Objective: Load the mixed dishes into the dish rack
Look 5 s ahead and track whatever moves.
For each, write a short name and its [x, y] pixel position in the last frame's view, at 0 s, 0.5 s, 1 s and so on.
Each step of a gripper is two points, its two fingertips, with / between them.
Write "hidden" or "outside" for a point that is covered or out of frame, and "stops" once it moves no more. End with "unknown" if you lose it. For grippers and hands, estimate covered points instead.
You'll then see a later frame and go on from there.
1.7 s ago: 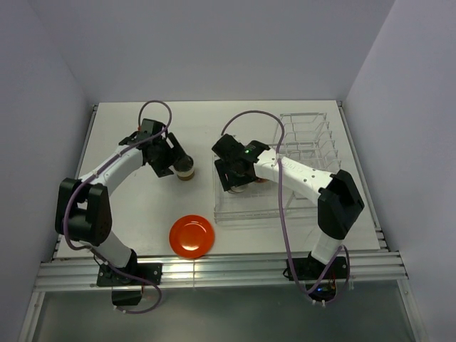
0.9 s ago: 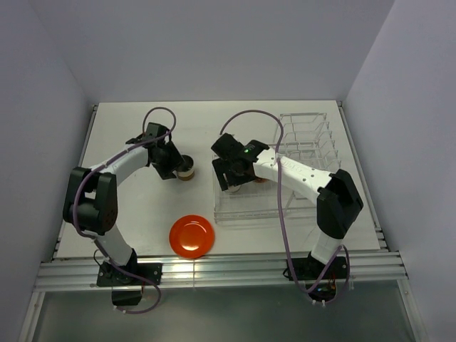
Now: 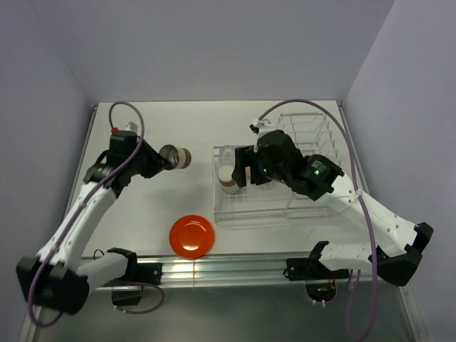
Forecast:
cream cup with brown band: [175, 157] [184, 173] [180, 183] [176, 187] [175, 189] [203, 171] [227, 173] [233, 179] [241, 178] [246, 177] [239, 184]
robot's left gripper: [169, 164]/[170, 164] [182, 178]/[182, 178] [183, 187]/[182, 186] [182, 190]/[181, 190] [183, 193]/[180, 191] [177, 195]/[179, 180] [158, 208]/[173, 191] [159, 215]/[175, 199] [159, 218]/[175, 202] [160, 217]/[176, 201] [163, 227]/[178, 210]
robot's right gripper: [233, 176]/[255, 170] [212, 183]/[224, 175] [203, 187]/[208, 179] [186, 189]/[191, 182] [174, 194]/[179, 188] [197, 170]/[215, 165] [224, 184]/[245, 179] [226, 183]/[246, 178] [239, 181]/[259, 178] [239, 182]/[260, 177] [227, 191]/[247, 184]

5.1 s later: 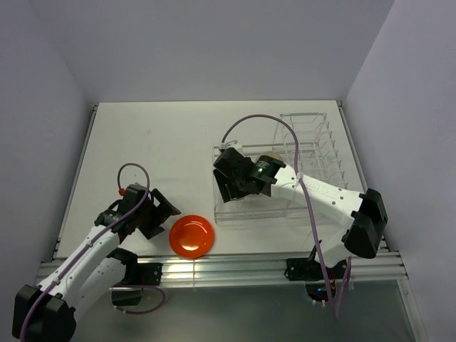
robot's left gripper: [163, 228]/[179, 212] [162, 232]/[176, 216] [169, 228]/[180, 215] [172, 227]/[180, 217] [175, 226]/[180, 221] [173, 229]/[183, 218] [160, 227]/[172, 212] [162, 228]/[175, 213] [164, 226]/[178, 212] stops
robot's right gripper: [226, 195]/[246, 187] [223, 201]/[242, 194] [222, 200]/[240, 194] [218, 196]/[242, 188] [218, 188]/[242, 180] [227, 193]/[251, 186] [213, 241]/[233, 229] [209, 246]/[222, 245] [207, 247]/[214, 250] [209, 253]/[213, 256] [211, 248]/[214, 252]

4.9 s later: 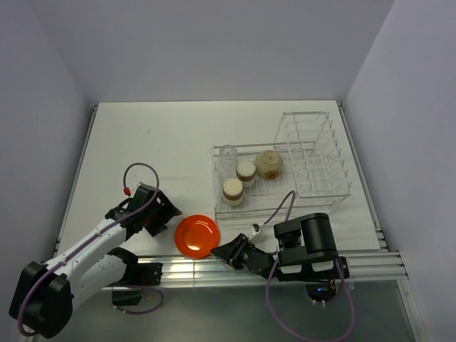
orange plate: [197, 236] [197, 236] [195, 232] [190, 238] [185, 264] [174, 267] [179, 244] [207, 161] [256, 100] [282, 76] [303, 90]
robot's left gripper: [166, 226]/[180, 212] [166, 225]/[180, 212] [165, 226]/[179, 212] [164, 228]/[178, 214] [163, 220]/[177, 206] [156, 219]/[171, 204] [143, 205]/[160, 188] [147, 212]/[163, 196] [161, 214]/[177, 199] [172, 212]/[188, 200] [177, 215]/[194, 203]
robot's right gripper: [211, 249]/[215, 252] [206, 245]/[209, 249] [205, 245]/[205, 246] [201, 254]/[201, 254] [200, 275]/[200, 276] [189, 278]/[190, 278] [203, 253]/[204, 253] [224, 176]/[226, 175] [283, 107]/[285, 106] [306, 81]/[307, 80] [329, 83]/[330, 82]

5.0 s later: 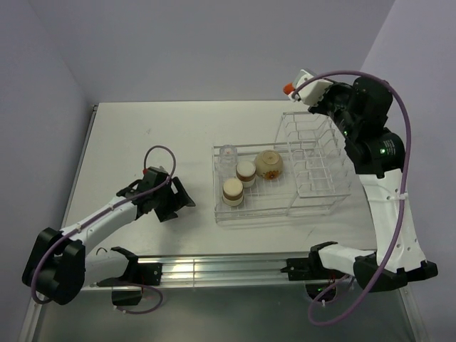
orange plate: [305, 91] [301, 104] [306, 108] [308, 111] [307, 112] [308, 111] [308, 109] [309, 109] [311, 110] [314, 113] [314, 118]
robot's left gripper: [177, 215]/[194, 204] [180, 218]/[196, 207] [182, 217]/[198, 207] [184, 216]/[201, 206] [186, 216]/[202, 206] [187, 216]/[203, 206] [188, 217]/[205, 208] [185, 218]/[201, 207] [177, 212]/[193, 200] [175, 214]/[189, 200] [175, 215]/[188, 203]
robot's right gripper: [330, 83]/[331, 82] [323, 91]/[324, 90] [327, 95]/[328, 94] [326, 99]/[327, 97] [324, 99]/[324, 98] [321, 101]/[327, 91] [316, 104]/[334, 77] [289, 113]/[313, 87] [282, 149]/[310, 145] [284, 176]/[306, 178] [284, 184]/[303, 183]

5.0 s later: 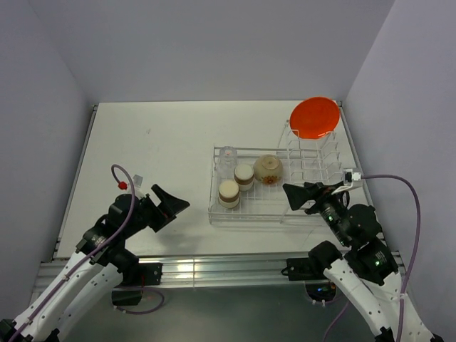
cream cup with brown band: [229, 194] [229, 194] [229, 194] [229, 194] hidden [229, 194] [229, 192] hidden [232, 182] stops
cream cup with brown band: [244, 177] [244, 177] [244, 177] [244, 177] [244, 177] [244, 177] [244, 176] [244, 169] [245, 166] stops
orange plate: [314, 118] [314, 118] [314, 118] [314, 118] [314, 118] [314, 118] [314, 115] [312, 108] [312, 103] stops
white wire dish rack: [278, 175] [278, 175] [278, 175] [278, 175] [278, 175] [278, 175] [279, 173] [280, 167] [281, 164] stops
clear drinking glass: [227, 162] [227, 162] [227, 162] [227, 162] [227, 162] [227, 162] [227, 161] [227, 155] [228, 152] stops
tan floral bowl: [268, 170] [268, 170] [268, 170] [268, 170] [268, 170] [268, 170] [268, 168] [268, 162] [268, 158] stops
robot's left gripper: [175, 215]/[188, 203] [177, 218]/[189, 206] [183, 220]/[193, 211] [195, 212]/[195, 212] [256, 221]/[256, 221] [274, 221]/[274, 221] [281, 221]/[281, 221] [283, 211]/[283, 211] [278, 207]/[282, 207] [262, 217]/[274, 218] [236, 210]/[250, 209]
robot's right gripper: [284, 184]/[303, 183] [287, 180]/[307, 178] [290, 175]/[309, 169] [291, 180]/[305, 169] [288, 178]/[301, 167] [293, 180]/[306, 169] [293, 182]/[305, 170] [292, 182]/[304, 171] [294, 181]/[307, 171] [300, 173]/[314, 173] [285, 182]/[298, 184]

